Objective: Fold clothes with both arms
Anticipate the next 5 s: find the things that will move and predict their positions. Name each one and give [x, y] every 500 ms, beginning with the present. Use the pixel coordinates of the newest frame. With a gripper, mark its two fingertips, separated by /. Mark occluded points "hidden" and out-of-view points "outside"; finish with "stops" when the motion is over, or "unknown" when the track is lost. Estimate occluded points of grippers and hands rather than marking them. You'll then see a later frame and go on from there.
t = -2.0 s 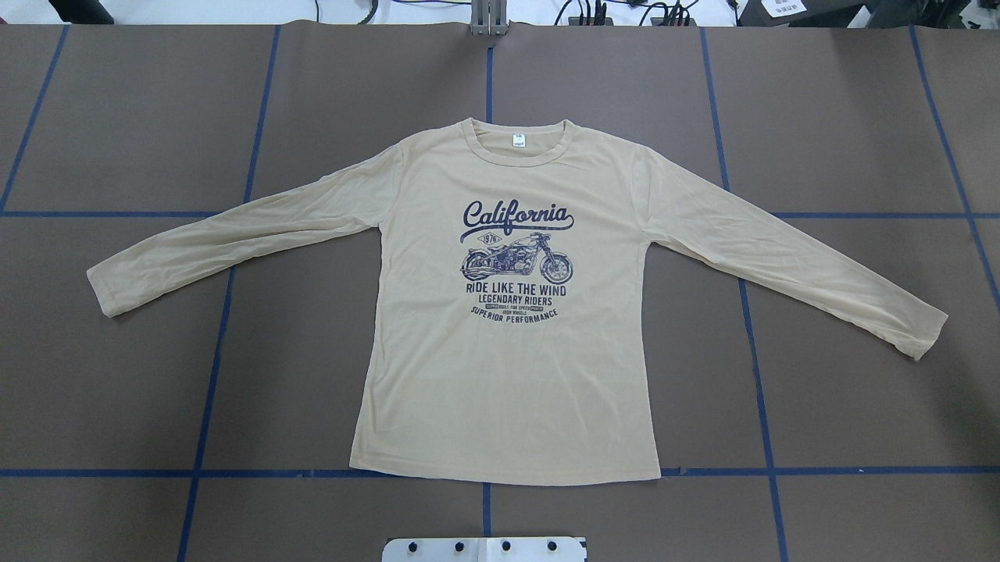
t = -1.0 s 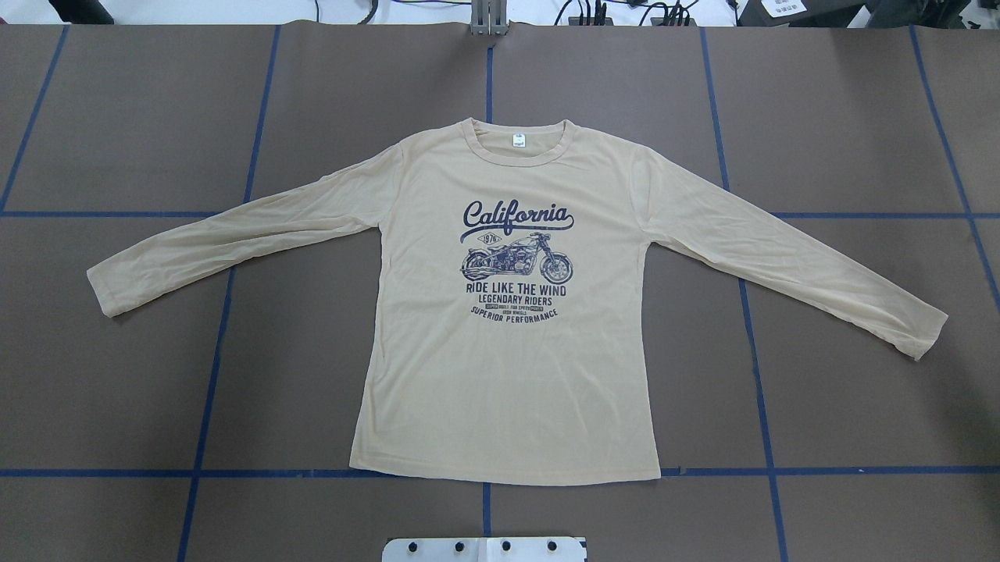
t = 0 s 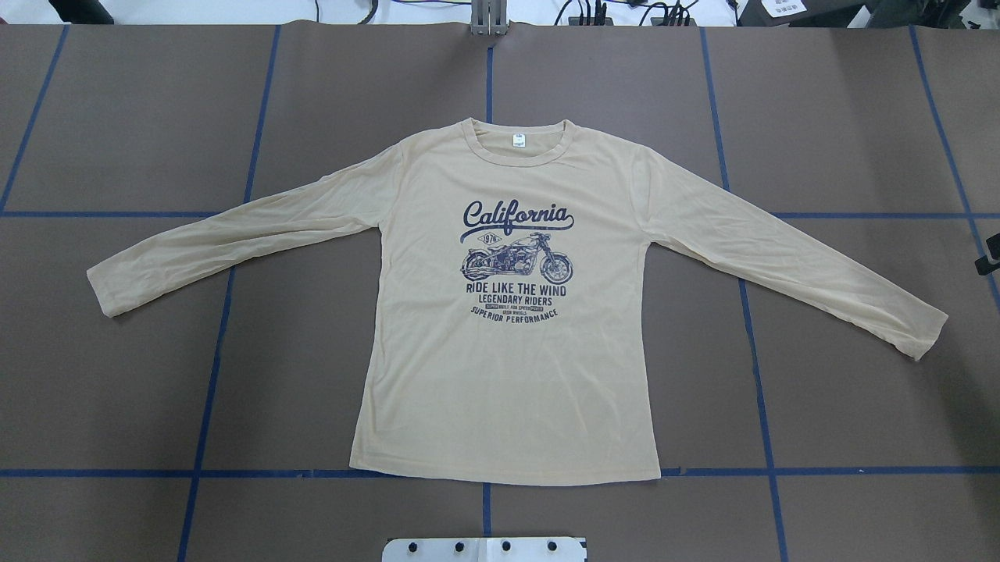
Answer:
cream long-sleeve shirt: [512, 292] [512, 292] [512, 292] [512, 292] [512, 292] [512, 292] [503, 290] [487, 290] [479, 293] stops
robot's right gripper: [979, 270]/outside [933, 284]/[984, 297] [919, 301]/[966, 316] [920, 309]/[966, 325] [928, 315]/[943, 321] [917, 299]/[919, 299] [794, 234]/[795, 235] [617, 171]/[618, 171] [460, 144]/[462, 145] [385, 163]/[386, 164] [350, 151]/[371, 161]

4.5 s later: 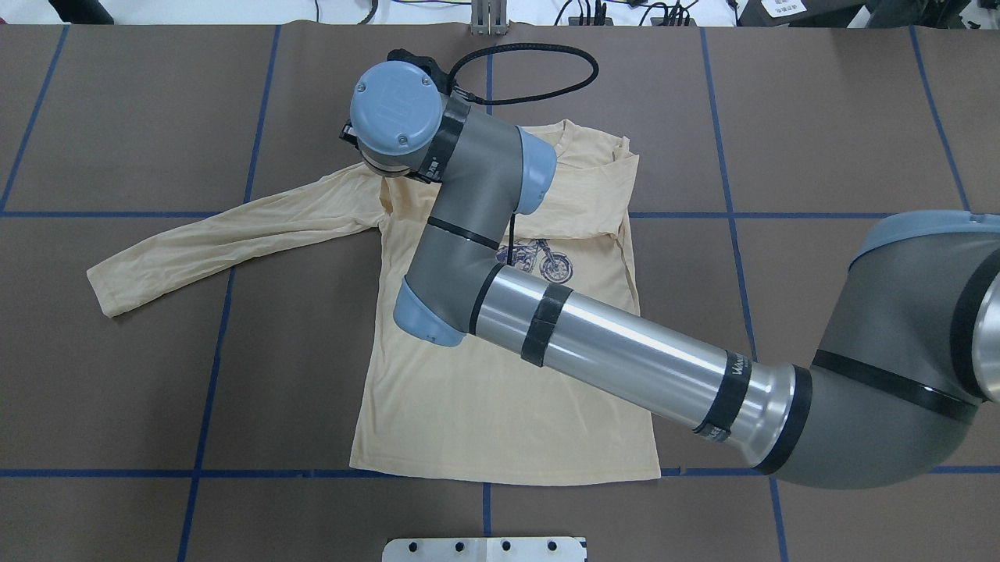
cream long-sleeve shirt: [472, 295] [472, 295] [472, 295] [472, 295] [472, 295] [472, 295] [472, 295] [476, 295] [485, 296] [499, 303] [506, 307]
robot's left gripper: outside outside [1, 218]/[49, 225] [49, 250]/[89, 255] [71, 271]/[102, 275] [83, 269]/[107, 272] [89, 272]/[107, 274] [110, 272]/[110, 272] [218, 208]/[219, 208] [428, 141]/[429, 141] [585, 126]/[585, 125]
robot's right gripper: [388, 162]/[390, 163] [353, 152]/[372, 162] [356, 152]/[407, 182] [492, 174]/[543, 207] [580, 182]/[631, 216] [594, 185]/[644, 219] [598, 187]/[648, 220] [615, 189]/[665, 223] [685, 215]/[737, 244] [767, 239]/[823, 262] [824, 251]/[879, 272]

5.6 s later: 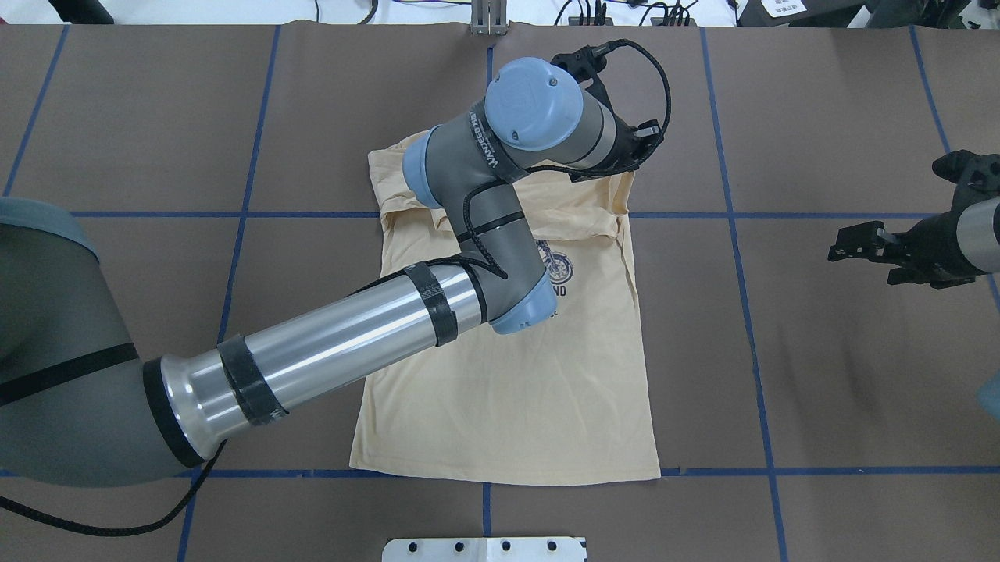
robot's left gripper: [633, 163]/[633, 163] [636, 168]/[652, 161] [583, 178]/[638, 152] [442, 210]/[497, 195] [355, 224]/[408, 212] [326, 230]/[379, 214] [319, 231]/[372, 214] [316, 232]/[369, 215] stops
robot's right gripper: [832, 255]/[888, 276] [831, 256]/[887, 278] [768, 296]/[820, 326] [695, 365]/[743, 400] [656, 421]/[705, 462] [633, 430]/[677, 476] [634, 435]/[674, 478] [638, 447]/[668, 479] [637, 455]/[667, 487] [640, 459]/[665, 486] [651, 468]/[658, 475]

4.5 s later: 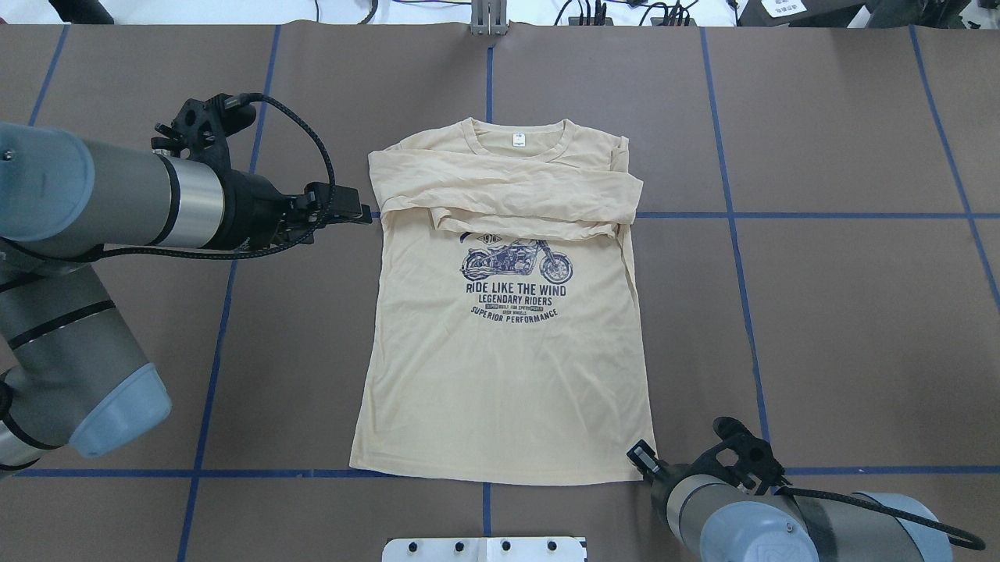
robot's left gripper: [315, 233]/[368, 215] [311, 235]/[364, 217] [307, 240]/[359, 217] [268, 333]/[320, 307] [304, 425]/[351, 401] [343, 446]/[383, 425] [345, 454]/[380, 437] [348, 462]/[378, 448] [351, 472]/[378, 459] [362, 466]/[364, 465] [360, 468]/[361, 468]
robot's right gripper: [640, 459]/[665, 487] [650, 467]/[659, 476] [654, 473]/[654, 473] stops

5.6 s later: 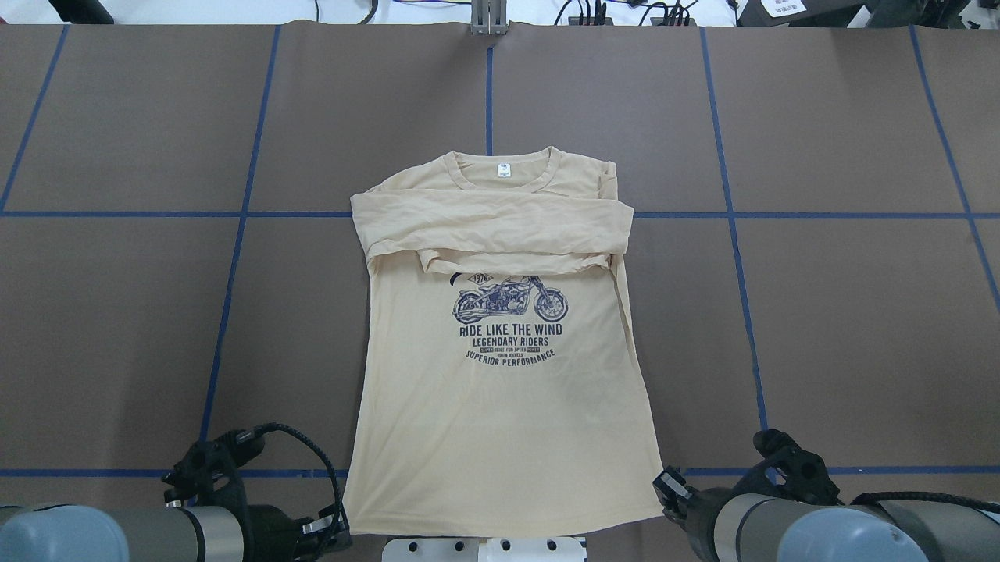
cream long-sleeve shirt: [500, 351] [500, 358] [498, 297] [499, 269] [500, 265] [497, 257] stops
robot's left gripper: [348, 532]/[348, 531] [348, 522]/[348, 521] [367, 347]/[368, 346] [343, 237]/[343, 237] [360, 203]/[360, 203] [365, 183]/[366, 183] [365, 181]/[367, 180] [337, 155]/[364, 145] [309, 154]/[338, 143] [303, 155]/[334, 142] [299, 155]/[330, 143]
robot's right gripper: [671, 507]/[671, 507] [691, 494]/[691, 494] [664, 332]/[664, 332] [669, 225]/[669, 225] [640, 188]/[640, 188] [632, 177]/[632, 177] [624, 170]/[625, 170] [607, 128]/[635, 151] [626, 190]/[656, 234] [621, 276]/[643, 322] [623, 304]/[646, 347]

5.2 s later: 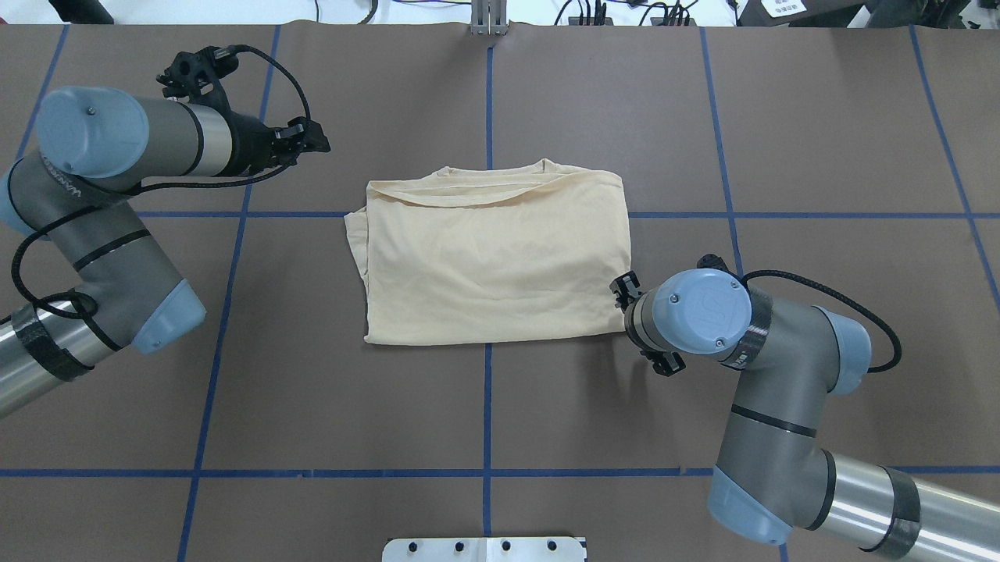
cream long-sleeve shirt: [495, 256] [495, 256] [495, 256] [495, 256] [506, 272] [531, 311] [559, 359] stops
robot's left gripper: [297, 157]/[328, 145] [292, 159]/[323, 147] [290, 159]/[321, 147] [286, 161]/[317, 149] [287, 162]/[318, 149] [302, 168]/[333, 154] [328, 198]/[359, 180] [362, 273]/[396, 252] [383, 340]/[419, 319] [387, 365]/[421, 345] [392, 391]/[423, 374]
robot's right gripper: [623, 305]/[646, 348] [628, 302]/[650, 342] [628, 303]/[648, 340] [635, 321]/[636, 323] [640, 323]/[641, 324] [659, 431]/[660, 432] [685, 526]/[707, 549] [660, 447]/[719, 500] [637, 270]/[692, 314] [673, 216]/[729, 254] [682, 214]/[737, 251]

